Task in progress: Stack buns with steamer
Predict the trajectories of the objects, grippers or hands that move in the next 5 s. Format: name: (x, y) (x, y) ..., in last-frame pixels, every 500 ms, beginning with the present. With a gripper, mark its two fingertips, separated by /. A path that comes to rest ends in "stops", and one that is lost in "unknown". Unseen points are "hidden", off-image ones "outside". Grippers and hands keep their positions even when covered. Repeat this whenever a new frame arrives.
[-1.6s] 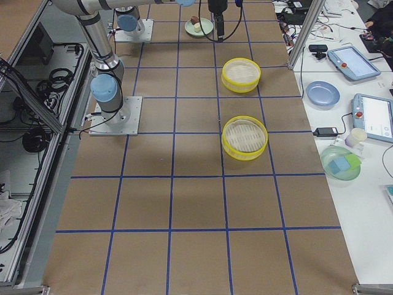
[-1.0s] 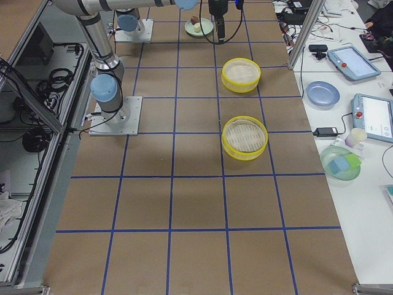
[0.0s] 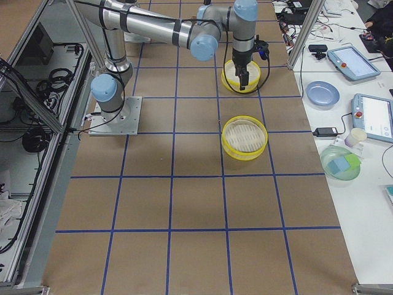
yellow steamer basket: (244, 138) (244, 138) (244, 138) (244, 138) (244, 137) (243, 135) (243, 133) (242, 129) (243, 118) (244, 108) (245, 92)
white bun: hidden hidden hidden (201, 25) (209, 25) (220, 36) (231, 46) (239, 55) hidden hidden hidden
robot's left gripper: (205, 7)/(205, 14) (201, 18)/(201, 24) (199, 25)/(199, 30) (201, 27)/(201, 28) (215, 18)/(216, 18) (234, 20)/(234, 20) (242, 37)/(243, 37) (241, 54)/(241, 54) (240, 58)/(242, 58) (240, 50)/(246, 49) (237, 29)/(240, 33)
robot's right gripper: (239, 78)/(243, 91) (248, 114)/(253, 129) (249, 132)/(254, 146) (250, 143)/(256, 157) (250, 148)/(254, 159) (247, 155)/(248, 159) (247, 156)/(248, 157) (249, 146)/(250, 148) (250, 135)/(251, 137) (248, 122)/(249, 123) (248, 93)/(248, 94)

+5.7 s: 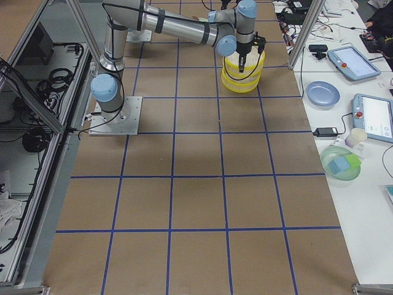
brown bun: hidden hidden hidden (195, 20) (195, 21) (196, 21) (201, 21) (203, 20) hidden hidden (240, 47)
robot's left gripper: (222, 12)/(219, 21) (205, 14)/(201, 21) (197, 18)/(193, 23) (198, 19)/(193, 24) (198, 20)/(194, 25) (198, 22)/(196, 25) (202, 23)/(202, 23) (214, 20)/(213, 20) (230, 21)/(231, 22) (241, 31)/(242, 31) (241, 45)/(242, 45)
robot's right gripper: (241, 71)/(241, 72) (241, 73)/(240, 74) (242, 77)/(242, 78) (241, 78)/(241, 79) (242, 78)/(242, 79) (242, 77)/(242, 78) (241, 78)/(241, 79) (241, 78)/(240, 80) (239, 66)/(238, 73) (220, 48)/(223, 58) (212, 35)/(218, 46)

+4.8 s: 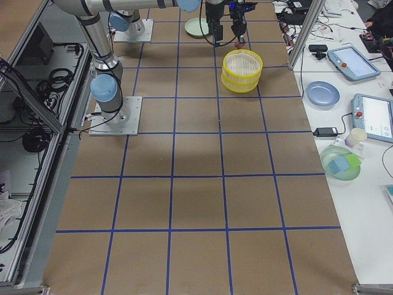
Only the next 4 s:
brown bun: (239, 44) (242, 51) (243, 56) stops
robot's left gripper: (241, 41)/(242, 41) (242, 49)/(245, 49) (242, 41)/(250, 40) (238, 16)/(241, 20) outside/(225, 3) outside/(214, 3) stops
robot's right gripper: (213, 38)/(218, 49) (215, 36)/(220, 47) (215, 37)/(221, 48) (217, 37)/(222, 48) (221, 36)/(225, 47) stops

